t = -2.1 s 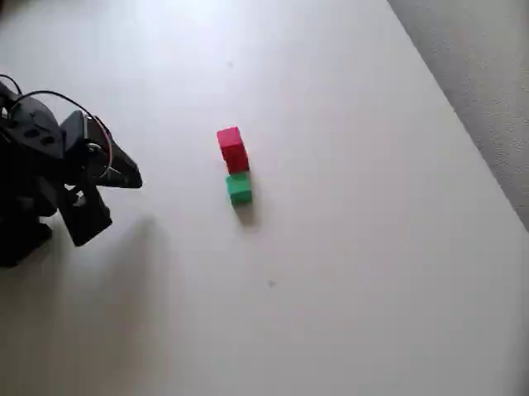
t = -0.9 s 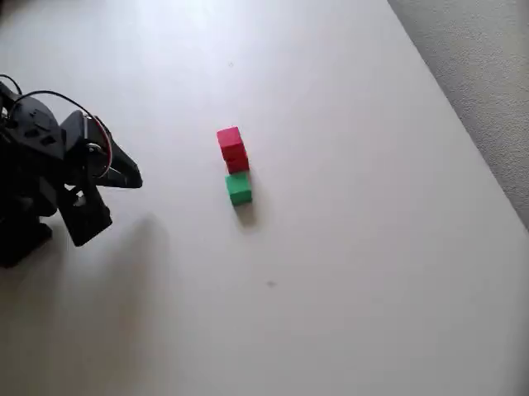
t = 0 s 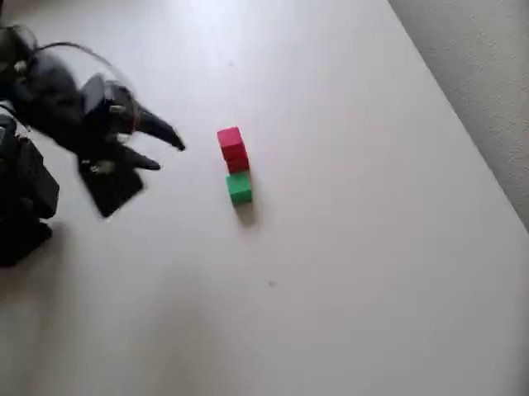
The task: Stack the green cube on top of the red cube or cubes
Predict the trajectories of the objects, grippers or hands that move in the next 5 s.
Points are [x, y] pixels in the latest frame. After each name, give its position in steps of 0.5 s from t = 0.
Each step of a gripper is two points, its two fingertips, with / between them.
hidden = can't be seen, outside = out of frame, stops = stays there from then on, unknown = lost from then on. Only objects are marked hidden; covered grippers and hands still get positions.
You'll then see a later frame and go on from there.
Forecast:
green cube: [239, 189] [239, 189] [238, 188] [235, 187] [232, 181] [225, 153] [219, 126] [221, 120] [224, 119] [225, 123] [226, 126]
black robot gripper: [160, 167]/[184, 149] [189, 173]/[222, 157] [210, 180]/[245, 166] [217, 188]/[247, 178] [222, 188]/[247, 181] [215, 160]/[240, 153] [208, 133]/[233, 124] [210, 126]/[235, 117] [213, 125]/[239, 117] [214, 128]/[241, 118] [215, 130]/[244, 120]

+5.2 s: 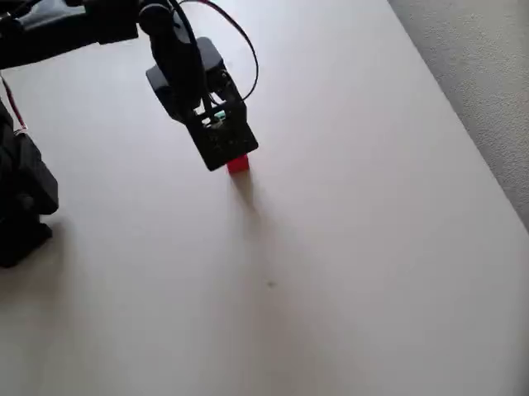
black robot gripper: [215, 131]/[245, 120] [180, 91]/[215, 79] [135, 101]/[137, 97] [146, 175]/[149, 171] [146, 188]/[149, 184] stops

